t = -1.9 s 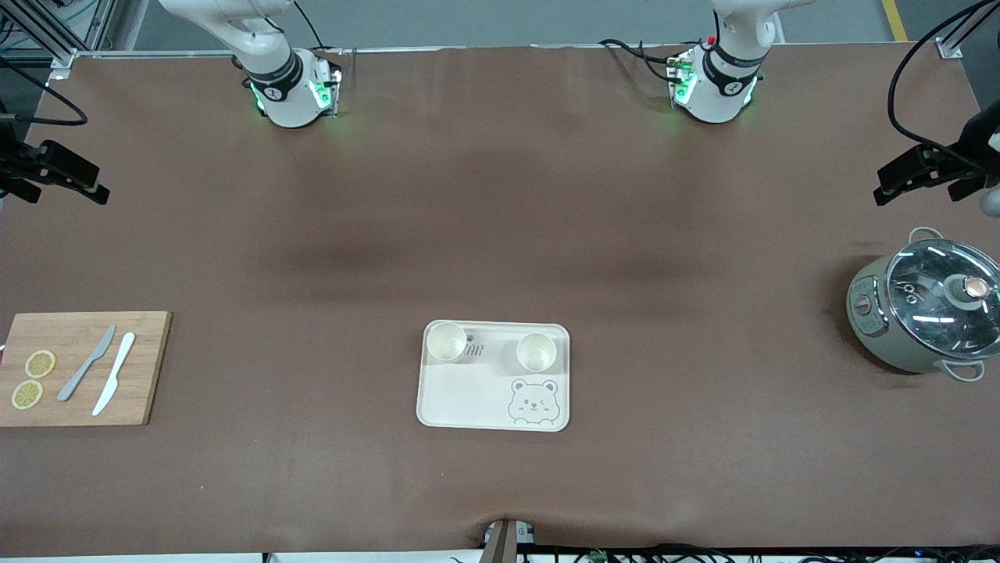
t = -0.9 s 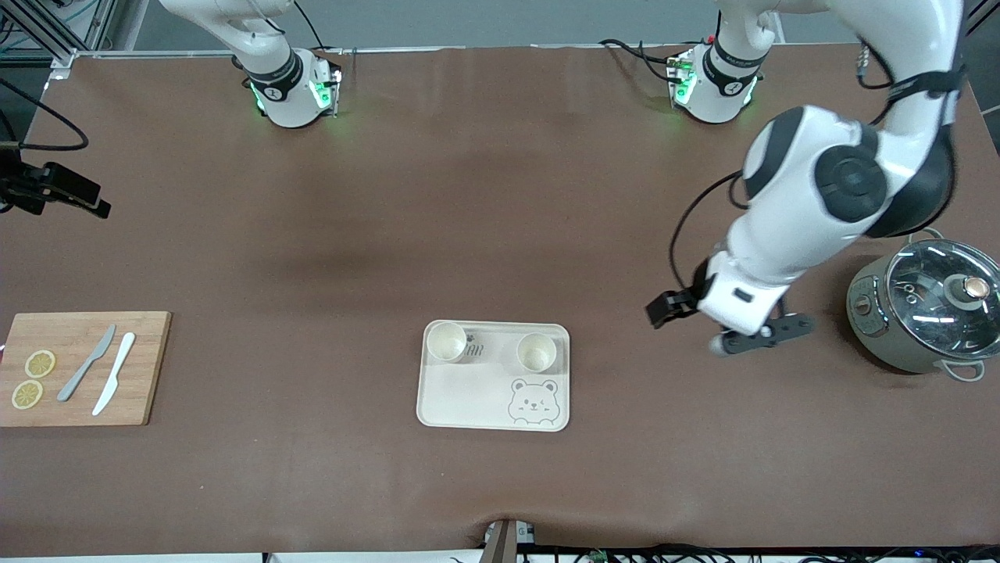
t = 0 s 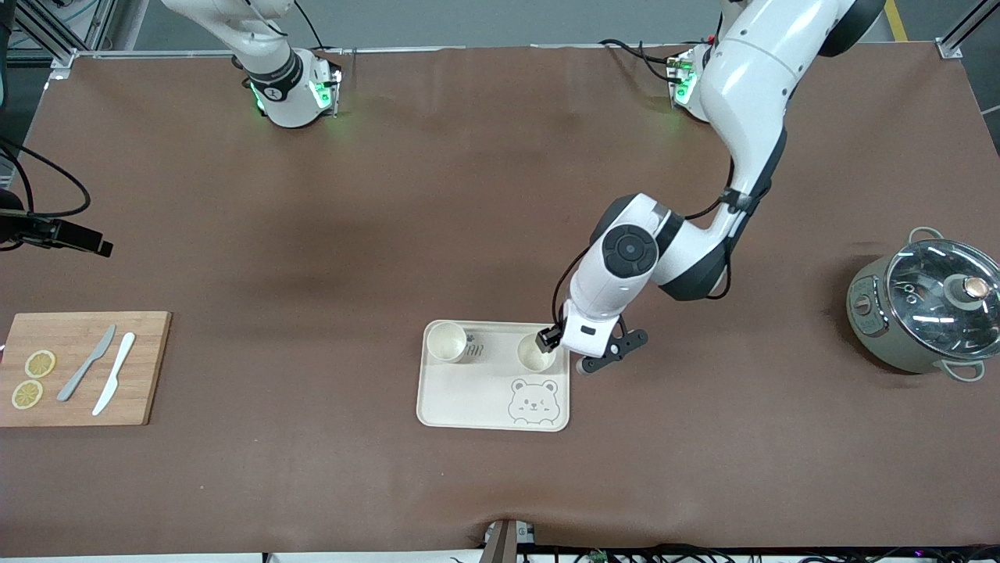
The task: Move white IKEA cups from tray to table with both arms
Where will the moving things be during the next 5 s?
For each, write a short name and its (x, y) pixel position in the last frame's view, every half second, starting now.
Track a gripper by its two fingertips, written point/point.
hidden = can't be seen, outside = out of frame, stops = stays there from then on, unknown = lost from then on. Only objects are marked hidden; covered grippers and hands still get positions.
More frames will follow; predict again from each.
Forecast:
white cup: (536, 352) (534, 348) (551, 359) (593, 355) (644, 327) (695, 299) (719, 285) stops
white cup: (447, 341) (447, 341) (447, 341) (447, 341) (447, 341) (447, 341) (448, 343) (450, 346) (414, 347) (345, 343) (276, 335)
robot's left gripper: (547, 348)/(578, 332) (541, 338)/(551, 333) (554, 347)/(555, 347) (621, 344)/(622, 343) (700, 304)/(702, 304) (739, 277)/(740, 277) (742, 278)/(743, 277) (727, 277)/(728, 276) (730, 277)/(733, 276) (722, 289)/(748, 275) (755, 286)/(795, 267)
robot's right gripper: (53, 242)/(108, 250) (71, 272)/(124, 279) (138, 311)/(186, 315) (209, 320)/(250, 332) (297, 318)/(336, 338) (383, 320)/(417, 343) (414, 325)/(437, 341) (439, 332)/(440, 333) (409, 339)/(410, 339) (324, 337)/(325, 337) (253, 331)/(254, 331)

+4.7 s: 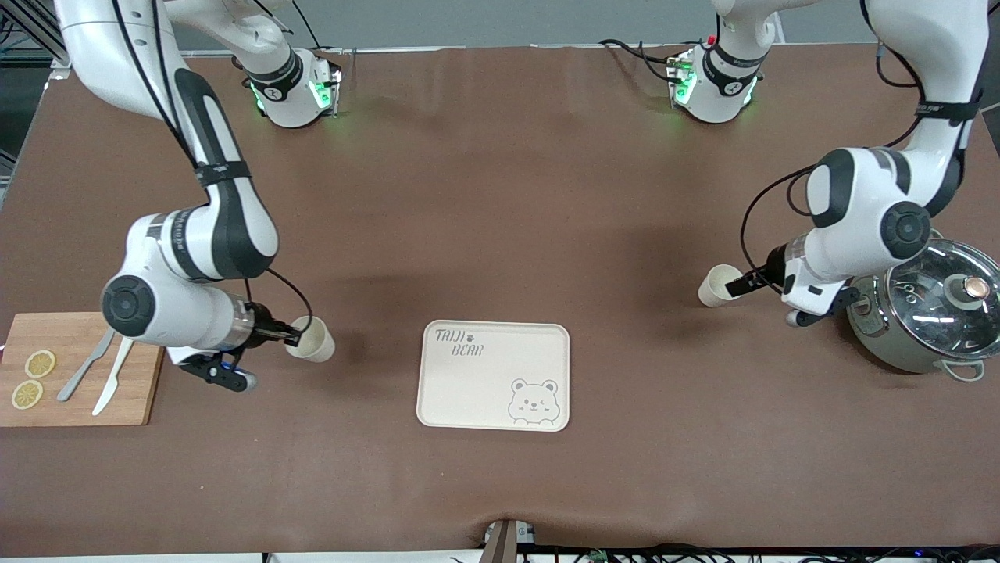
white cup: (311, 339) (253, 331) (226, 322) stops
robot's left gripper: (730, 289)/(765, 271) (774, 286)/(817, 267) (819, 282)/(868, 260) (892, 265)/(956, 240) (915, 228)/(988, 205) (906, 220)/(980, 199) (895, 207)/(973, 194) (895, 187)/(966, 181) (883, 187)/(954, 185) stops
robot's right gripper: (294, 332)/(295, 333) (233, 327)/(233, 328) (201, 317)/(202, 317) (206, 312)/(207, 312) (200, 311)/(211, 313) (168, 315)/(207, 321) (110, 308)/(155, 314) (57, 298)/(113, 301) (22, 252)/(91, 251) outside/(49, 208) outside/(53, 183)

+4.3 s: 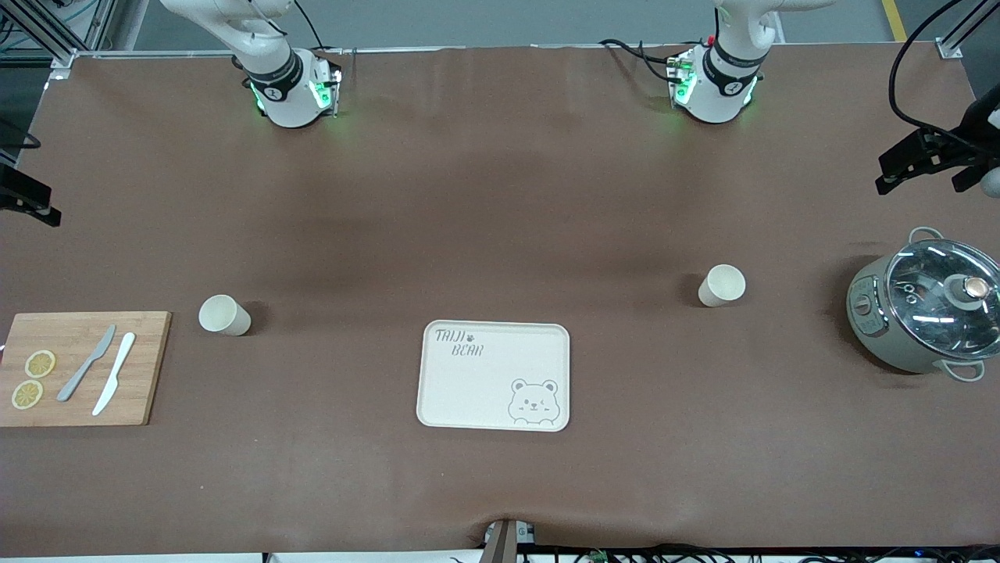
robot's left gripper: (881, 189)/(952, 186) (883, 187)/(954, 184) (880, 189)/(950, 186) (878, 189)/(948, 187) (876, 193)/(945, 191) (873, 203)/(942, 201) (864, 209)/(931, 209) (861, 224)/(927, 224) (865, 214)/(931, 213) (867, 211)/(933, 209) (859, 214)/(924, 214)
robot's right gripper: outside/(57, 221) outside/(50, 183) outside/(50, 183) outside/(58, 181) outside/(57, 181) outside/(63, 180) outside/(63, 176) stops

